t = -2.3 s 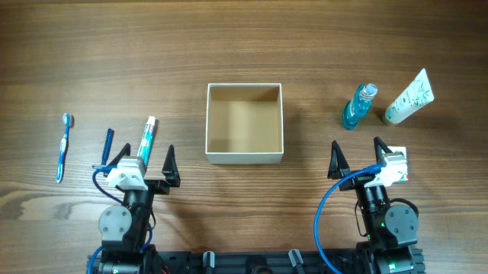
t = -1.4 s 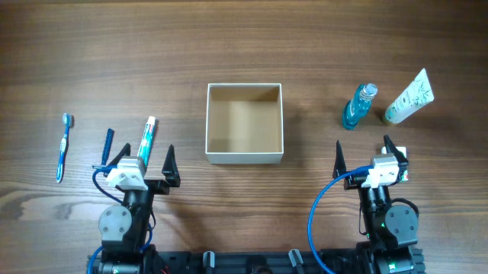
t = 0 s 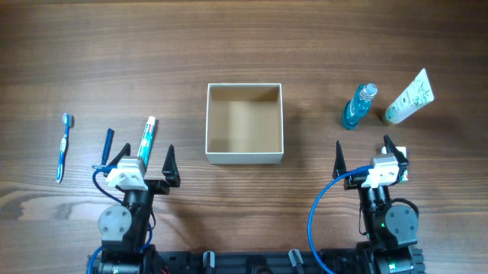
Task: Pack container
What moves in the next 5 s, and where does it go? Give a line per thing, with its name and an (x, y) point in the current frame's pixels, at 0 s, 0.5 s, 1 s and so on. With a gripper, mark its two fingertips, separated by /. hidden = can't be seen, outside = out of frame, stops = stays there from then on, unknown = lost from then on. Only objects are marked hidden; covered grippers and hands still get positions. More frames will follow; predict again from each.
blue mouthwash bottle: (358, 107) (358, 107) (358, 107) (358, 107) (358, 107) (358, 107) (358, 107) (344, 84) (261, 95) (227, 107) (223, 106)
robot's left gripper: (130, 145)/(170, 147) (130, 145)/(170, 147) (130, 150)/(169, 150) (127, 139)/(167, 133) (134, 140)/(173, 135) (134, 140)/(173, 135) (134, 140)/(173, 135) (131, 143)/(170, 135) (106, 149)/(144, 134) stops
robot's right gripper: (340, 142)/(383, 137) (334, 145)/(376, 136) (338, 133)/(379, 129) (343, 103)/(388, 102) (348, 80)/(387, 86) (346, 93)/(377, 97) (356, 95)/(370, 97) (349, 81)/(364, 80) (248, 83)/(263, 81) (225, 95)/(238, 95) (218, 94)/(237, 93)

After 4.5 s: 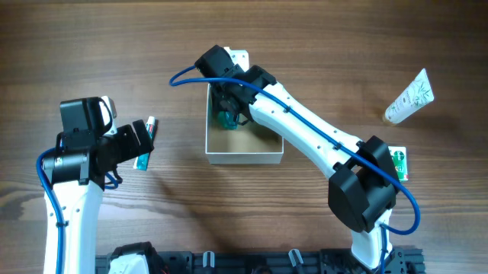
white lotion tube: (409, 99) (409, 99) (409, 99) (409, 99) (408, 100) (398, 94) (346, 82) (274, 85) (255, 90) stops
robot's right gripper: (225, 95)/(238, 95) (218, 94)/(237, 93) (219, 92)/(248, 87) (413, 45)/(457, 61) (404, 83)/(436, 87) (417, 86)/(418, 86) (361, 67)/(361, 67) (268, 58)/(268, 58) (257, 66)/(258, 66) (333, 28)/(375, 39) (393, 116)/(436, 141)

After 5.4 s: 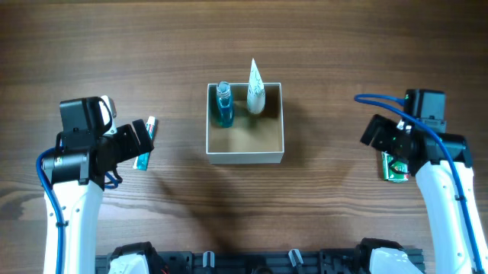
green soap box: (394, 164) (392, 163) (390, 163) (389, 162) (388, 149) (362, 106) (306, 108) (269, 125) (265, 130) (261, 135) (261, 135)
robot's left gripper: (107, 147)/(146, 134) (107, 147)/(146, 134) (107, 147)/(146, 134) (107, 147)/(146, 134) (107, 147)/(146, 134) (107, 148)/(146, 134) (107, 148)/(146, 135) (107, 148)/(146, 135) (107, 148)/(146, 135) (108, 148)/(146, 135) (111, 130)/(150, 122)
robot's right gripper: (369, 133)/(406, 151) (382, 152)/(419, 165) (372, 158)/(406, 169) (379, 159)/(395, 165) (384, 143)/(401, 149) (362, 102)/(381, 107) (285, 107)/(306, 107) (261, 120)/(280, 124) (259, 121)/(283, 125) (306, 89)/(333, 102) (343, 93)/(378, 103)

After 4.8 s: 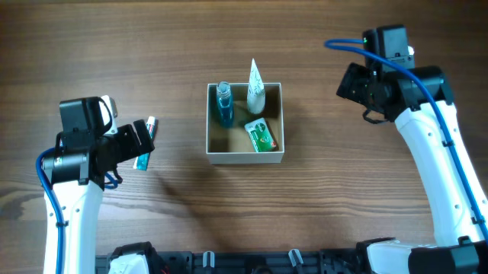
toothpaste tube: (146, 143) (146, 143) (146, 143) (146, 143) (147, 142) hidden hidden (233, 132) stops
blue razor: hidden (106, 150) (106, 150) (106, 150) (106, 150) hidden (106, 150) (106, 150) (106, 150) (107, 150) (127, 137)
robot's left gripper: (109, 147)/(148, 134) (125, 126)/(161, 121) (134, 137)/(168, 133) (142, 141)/(158, 139) (149, 140)/(150, 140) (220, 91)/(221, 92) (250, 123)/(250, 123) (154, 85)/(196, 107) (91, 140)/(124, 128) (101, 149)/(125, 140) (114, 144)/(115, 144)
robot's right gripper: (349, 86)/(384, 99) (337, 105)/(372, 114) (337, 105)/(372, 114) (337, 106)/(372, 116) (337, 107)/(372, 116) (336, 106)/(372, 115) (371, 100)/(400, 121) (370, 103)/(400, 123) stops

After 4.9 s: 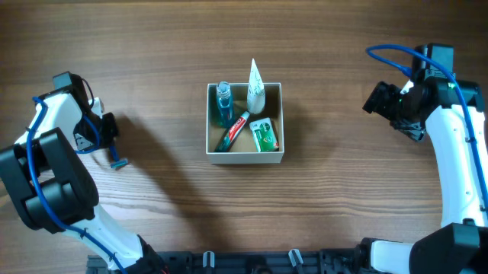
blue razor: (113, 148) (183, 91) (221, 117) (236, 127) (236, 127) (236, 127) (236, 127) (236, 127) (236, 127) hidden hidden
blue and white toothbrush: hidden hidden (63, 148) hidden (63, 148) (63, 148) (71, 148) (78, 140) (144, 91) (245, 127) (242, 132)
robot's left gripper: (114, 145)/(114, 144) (177, 82)/(178, 83) (247, 121)/(247, 121) (127, 69)/(172, 86) (22, 125)/(61, 107) (56, 142)/(92, 138) (67, 143)/(89, 142) (80, 143)/(80, 143) (160, 72)/(161, 72) (253, 123)/(253, 124) (239, 105)/(253, 130)

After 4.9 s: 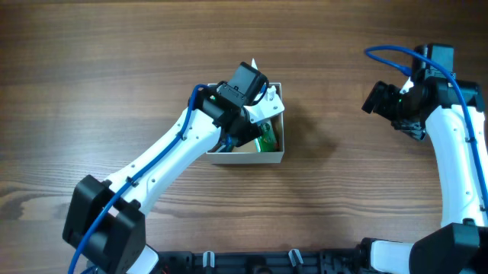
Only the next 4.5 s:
robot's left gripper: (243, 111)/(253, 132) (114, 72)/(158, 72) (102, 116)/(150, 115) (113, 136)/(157, 134) (113, 137)/(157, 134) (113, 137)/(157, 134) (113, 137)/(157, 134) (116, 151)/(162, 152) (124, 139)/(166, 142) (128, 145)/(168, 146)
robot's right gripper: (368, 105)/(401, 124) (328, 62)/(368, 62) (343, 110)/(388, 108) (339, 127)/(381, 124) (338, 158)/(379, 152) (333, 145)/(375, 136) stops

